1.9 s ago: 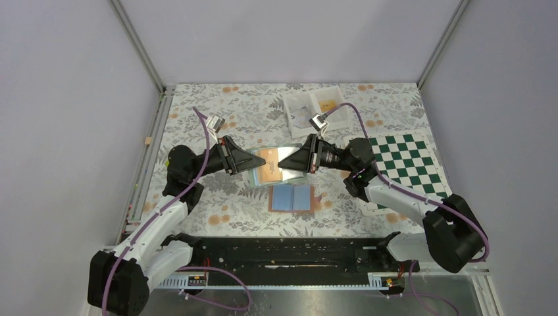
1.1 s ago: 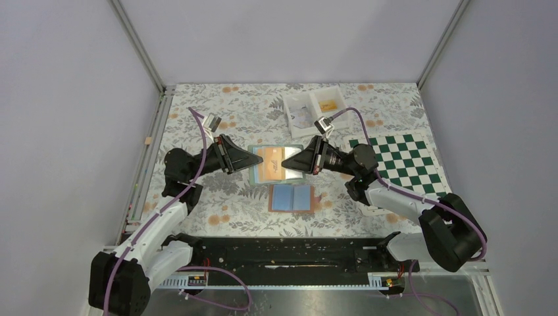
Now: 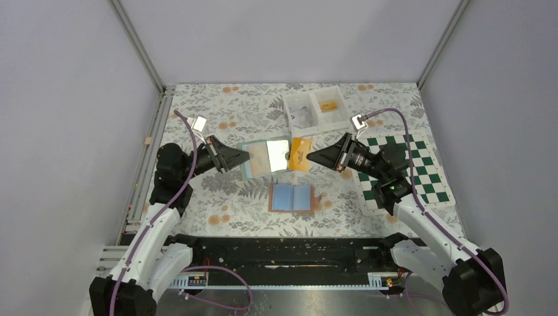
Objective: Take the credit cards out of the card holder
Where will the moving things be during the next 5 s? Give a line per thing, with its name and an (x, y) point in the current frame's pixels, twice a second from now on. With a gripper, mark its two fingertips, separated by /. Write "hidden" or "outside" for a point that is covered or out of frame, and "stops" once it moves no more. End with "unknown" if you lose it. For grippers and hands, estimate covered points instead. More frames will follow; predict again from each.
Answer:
green card holder: (265, 157) (260, 163) (259, 171) (259, 174) (260, 175) (261, 176) (261, 176) (262, 175) (273, 168) (283, 168) (285, 167)
first orange credit card: (300, 154) (313, 123) (324, 105) stops
second orange credit card: (258, 159) (253, 165) (253, 172) (254, 175) (254, 176) (255, 177) (255, 177) (255, 176) (266, 170) (275, 169) (277, 168)
robot's left gripper: (251, 153)/(251, 153) (246, 167)/(247, 167) (247, 169)/(248, 169) (249, 171)/(250, 171) (250, 172)/(250, 172) (250, 172)/(251, 172) (250, 172)/(251, 172) (250, 170)/(251, 171) (260, 165)/(260, 165) (268, 163)/(268, 163) (271, 161)/(271, 162)
robot's right gripper: (308, 155)/(308, 155) (321, 117)/(321, 117) (327, 103)/(327, 103) (330, 100)/(330, 100) (329, 103)/(329, 103) (327, 104)/(327, 104) (329, 105)/(330, 110) (340, 94)/(344, 101) (310, 148)/(312, 149) (290, 173)/(291, 172) (288, 174)/(289, 174)

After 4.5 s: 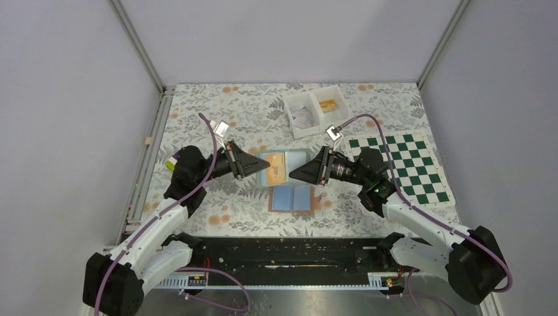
green card holder: (284, 168) (285, 167) (285, 168) (285, 170) (284, 175) (282, 175) (281, 175) (280, 177) (279, 178) (277, 174) (275, 174)
robot's right gripper: (289, 174)/(290, 173) (288, 174)/(289, 174) (285, 171)/(285, 171) (286, 173)/(286, 173) (288, 173)/(288, 173) (283, 170)/(283, 170) (283, 170)/(283, 170) (292, 168)/(291, 168) (283, 175)/(284, 175) (278, 172)/(278, 173) (276, 172)/(276, 172)

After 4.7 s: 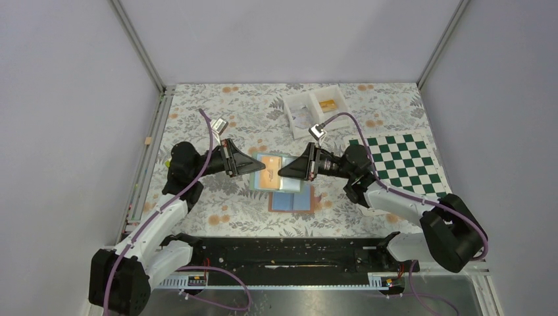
green card holder: (276, 173) (274, 175) (275, 174) (278, 173) (274, 170) (260, 169) (257, 175) (257, 180) stops
second orange credit card: (270, 173) (269, 175) (273, 174) (284, 172) (299, 166) (318, 135) (327, 111) (329, 100) (328, 103) stops
third orange credit card: hidden hidden hidden (270, 173) (267, 170) (255, 169) (252, 176) (252, 181) stops
robot's left gripper: (265, 165)/(265, 165) (265, 167)/(265, 167) (263, 166)/(264, 165) (263, 165)/(263, 165) (260, 164)/(260, 164) (248, 164)/(249, 164) (247, 172)/(248, 173) stops
robot's right gripper: (278, 172)/(278, 172) (278, 173)/(278, 173) (284, 171)/(284, 171) (291, 171)/(291, 171) (308, 169)/(308, 169) (324, 135)/(324, 135) (334, 103)/(334, 103) (331, 101)/(331, 101) (331, 106)/(331, 106) (329, 103)/(329, 103) (329, 104)/(330, 107)

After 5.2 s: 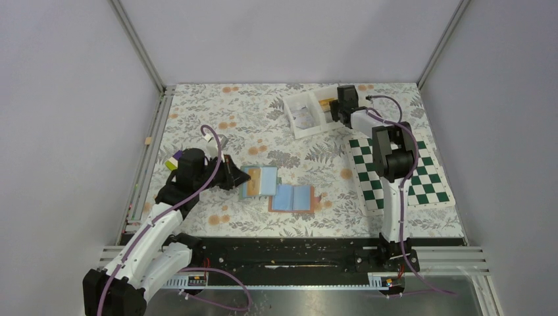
green card holder: (259, 182) (262, 176) (273, 171) (279, 173) (279, 173) (278, 173) (279, 174) (279, 175) (280, 174) (279, 172) (271, 171)
third orange credit card: (254, 182) (256, 176) (266, 173) (270, 174) (270, 174) (270, 174) (271, 175) (272, 175) (278, 173) (285, 171) (301, 151)
robot's left gripper: (248, 176)/(249, 176) (250, 171)/(251, 172) (260, 167)/(260, 167) (263, 167)/(263, 168) (263, 167)/(263, 168) (263, 168)/(263, 168) (263, 168)/(263, 168) (264, 169)/(264, 169) (264, 168)/(264, 168) (265, 167)/(265, 167) (259, 163)/(259, 163)
robot's right gripper: (332, 105)/(333, 110) (334, 91)/(335, 96) (302, 154)/(303, 153) (291, 175)/(291, 174) (283, 180)/(283, 179) (279, 178)/(279, 177) (277, 175)/(277, 175) (279, 175)/(279, 175) (285, 173)/(285, 173) (291, 172)/(291, 172) (312, 160)/(312, 160)

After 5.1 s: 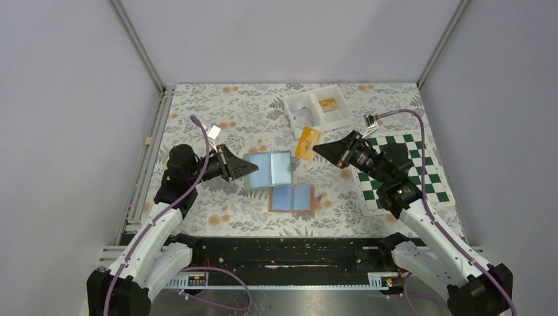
green card holder: (268, 170) (260, 176) (262, 183) (264, 185) (264, 185) (264, 185) (264, 184) (259, 178) (251, 163) (249, 171) (242, 174)
third orange credit card: (307, 143) (323, 115) (330, 99) (329, 102) stops
robot's left gripper: (257, 165)/(257, 165) (251, 174)/(251, 174) (254, 179)/(254, 179) (254, 181)/(255, 181) (255, 181)/(256, 181) (255, 181)/(256, 181) (255, 181)/(256, 181) (248, 175)/(249, 176) (239, 153)/(240, 153) (225, 173)/(236, 164) (216, 161)/(234, 153)
robot's right gripper: (314, 146)/(314, 146) (335, 111)/(335, 111) (332, 101)/(332, 101) (331, 102)/(331, 102) (328, 102)/(328, 102) (328, 105)/(328, 107) (331, 102)/(332, 108) (335, 80)/(338, 87) (324, 105)/(337, 118) (329, 154)/(345, 161) (343, 178)/(361, 182)

